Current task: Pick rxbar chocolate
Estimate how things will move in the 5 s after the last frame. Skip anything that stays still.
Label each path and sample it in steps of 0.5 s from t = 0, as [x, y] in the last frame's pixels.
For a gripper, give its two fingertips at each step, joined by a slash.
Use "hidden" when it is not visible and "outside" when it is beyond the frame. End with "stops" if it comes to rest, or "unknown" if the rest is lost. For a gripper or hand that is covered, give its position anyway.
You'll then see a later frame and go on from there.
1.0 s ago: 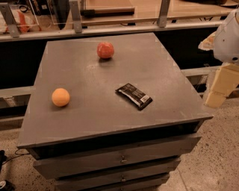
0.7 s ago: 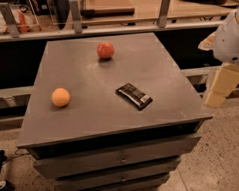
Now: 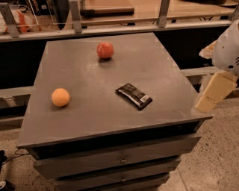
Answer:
robot gripper: [196, 112]/[201, 54] [176, 118]/[196, 64] [157, 122]/[186, 74] [151, 121]/[182, 77] [145, 122]/[178, 82] [135, 117]/[168, 83] [128, 114]/[161, 83] [125, 114]/[156, 85] [121, 115]/[152, 86] [122, 112]/[145, 89] [122, 108]/[138, 92]

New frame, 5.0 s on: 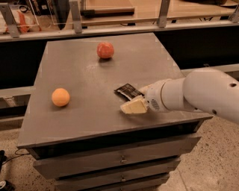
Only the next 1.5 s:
black chocolate rxbar: [133, 97] [128, 100] [125, 92] [122, 78]
robot gripper: [122, 108]/[138, 92] [123, 106]/[133, 95] [122, 96]/[131, 86] [121, 82]/[130, 72]

